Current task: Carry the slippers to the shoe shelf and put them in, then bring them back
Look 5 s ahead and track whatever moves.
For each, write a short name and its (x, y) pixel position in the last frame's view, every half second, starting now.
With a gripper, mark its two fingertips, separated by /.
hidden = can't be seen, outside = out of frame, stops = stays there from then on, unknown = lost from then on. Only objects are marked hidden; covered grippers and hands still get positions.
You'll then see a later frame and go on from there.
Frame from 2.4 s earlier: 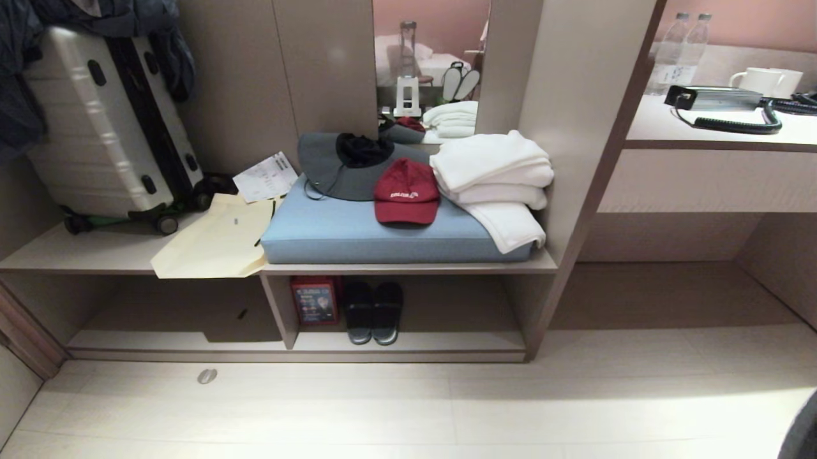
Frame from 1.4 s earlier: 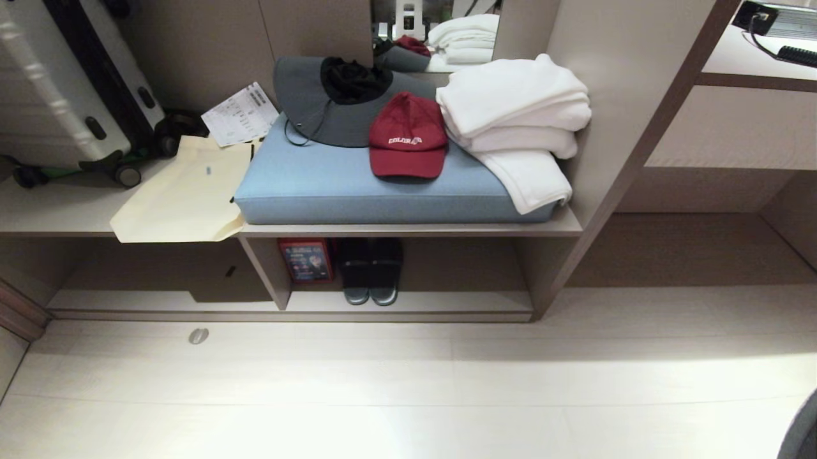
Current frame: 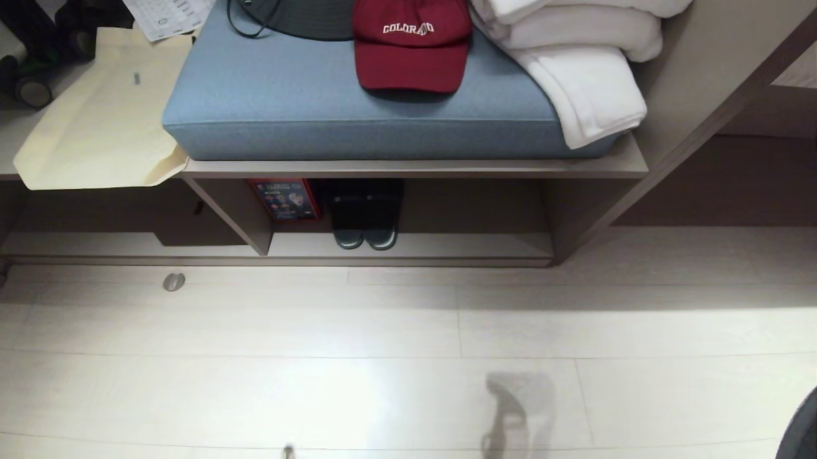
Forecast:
black slipper: (803, 432) (803, 432) (803, 432) (802, 431) (801, 430) (803, 433) (811, 442) (786, 361) (690, 182) (641, 106) (608, 51)
black slipper: hidden hidden hidden hidden hidden hidden hidden (813, 293) (745, 168) (697, 97) (662, 43)
robot's right gripper: outside outside outside outside outside outside outside (816, 368)/outside (698, 153)/(700, 152) (645, 73)/(648, 73) outside

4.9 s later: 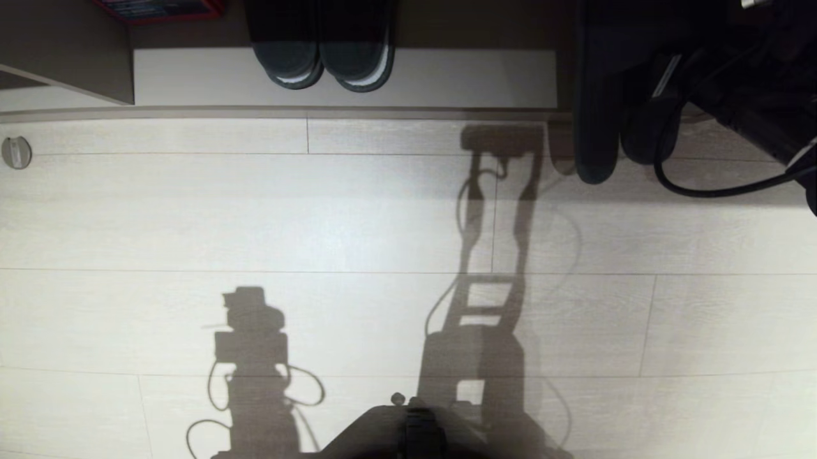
black slipper: (610, 61) (602, 26) (578, 37) (563, 48) (567, 58) (577, 74) (578, 81) (573, 81) (587, 69) stops
black slipper: (664, 51) (658, 22) (649, 26) (648, 26) (660, 26) (670, 29) (675, 32) (678, 35) (673, 32) (668, 30) (662, 29)
robot's right gripper: (640, 25)/(642, 25) outside (599, 7)/(622, 2) (587, 10)/outside (591, 12)/outside (598, 22)/(666, 7) (586, 65)/(655, 38) (585, 70)/(650, 46) (613, 43)/(686, 33) (629, 40)/(707, 32) (614, 46)/(681, 44)

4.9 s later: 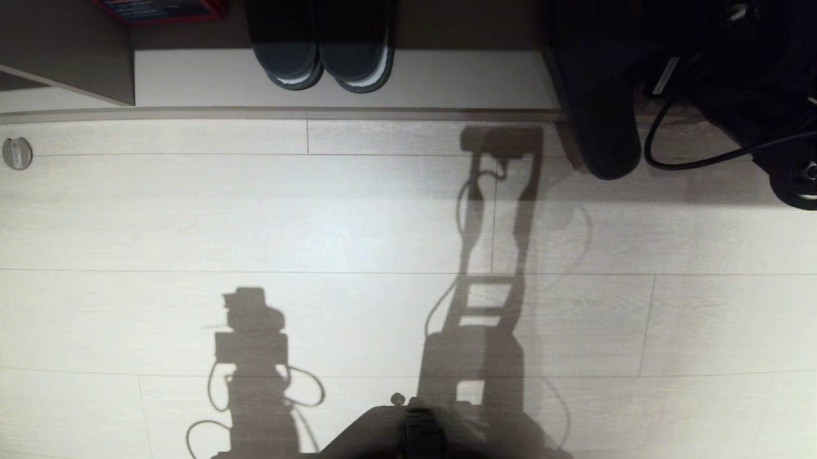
black slipper: (597, 69) (592, 76) (588, 77) (587, 80) (586, 85) (586, 85) (586, 85) (586, 85) (585, 85) (582, 82) (584, 62)
black slipper: (664, 29) (657, 29) (651, 29) stops
robot's right gripper: (624, 43)/(696, 40) (602, 50)/(656, 47) (598, 55)/(643, 52) (608, 67)/(651, 58) (635, 48)/(684, 39) (649, 71)/(703, 56) (670, 94)/(697, 86) (616, 108)/(618, 107) (580, 97)/(582, 96) (573, 63)/(575, 63) (586, 34)/(588, 34)

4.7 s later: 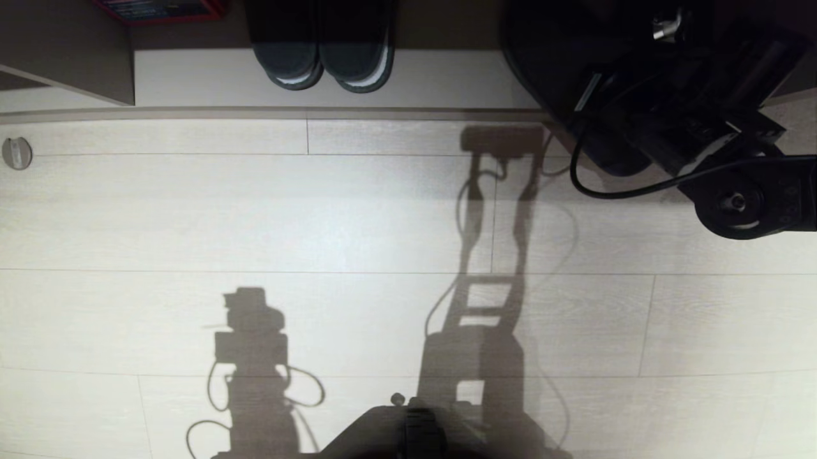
black slipper: (577, 77) (591, 50) (604, 38) (605, 45) (596, 54) (573, 56) stops
robot's right gripper: (573, 53)/(574, 53) (597, 30)/(599, 30) (602, 14)/(604, 15) (603, 38)/(604, 39) (584, 31)/(586, 33) (568, 26)/(570, 28) (565, 19)/(567, 20) (585, 19)/(586, 20) (593, 38)/(594, 40) (611, 58)/(613, 59) (644, 43)/(647, 44)

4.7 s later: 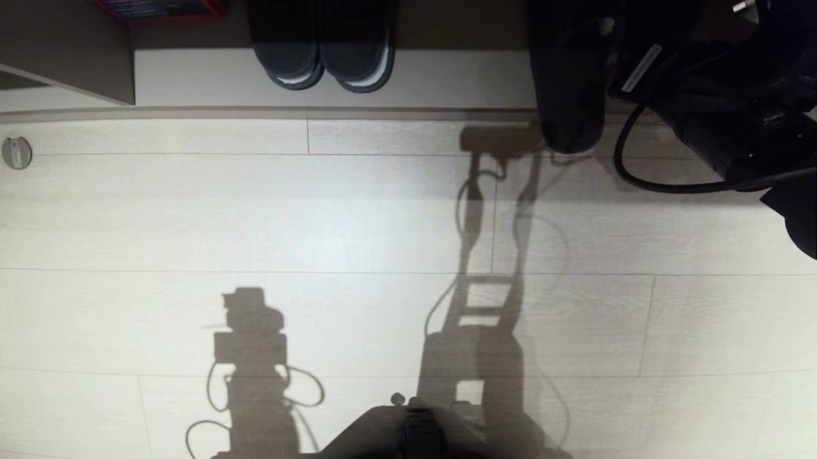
black slipper: (651, 29) (652, 29) (652, 28) (652, 30) (648, 38) (645, 45) stops
robot's right gripper: (639, 47)/(641, 48) (644, 24)/(646, 24) (640, 30)/(642, 30) (634, 51)/(636, 52) (619, 53)/(621, 53) (626, 48)/(628, 48) (640, 70)/(642, 70) (680, 147)/(682, 147) outside outside outside

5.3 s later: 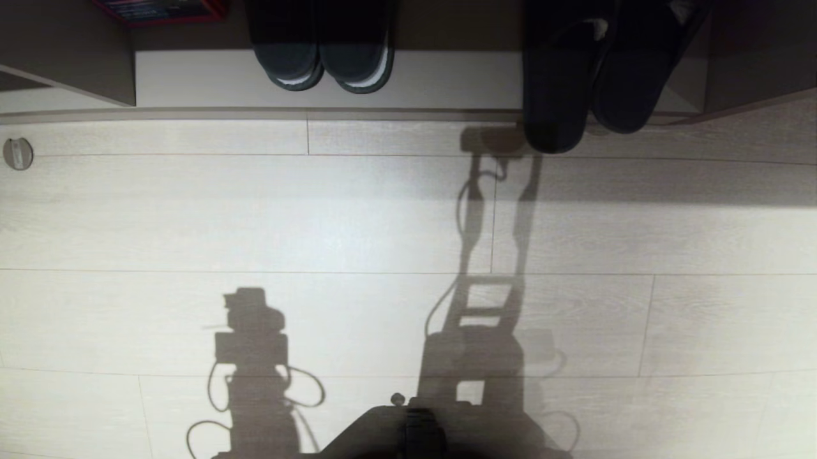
black slipper: (563, 55) (563, 55) (563, 55) (563, 55) (563, 55) (563, 55) (563, 55) (563, 55) (565, 54) (576, 50) (591, 50)
robot's right gripper: outside outside outside outside (703, 183)/(710, 181) (633, 81)/(686, 72) (613, 48)/(689, 42) (596, 31)/(677, 30) (596, 10)/(678, 13) outside/(664, 2) (630, 12)/(632, 12)

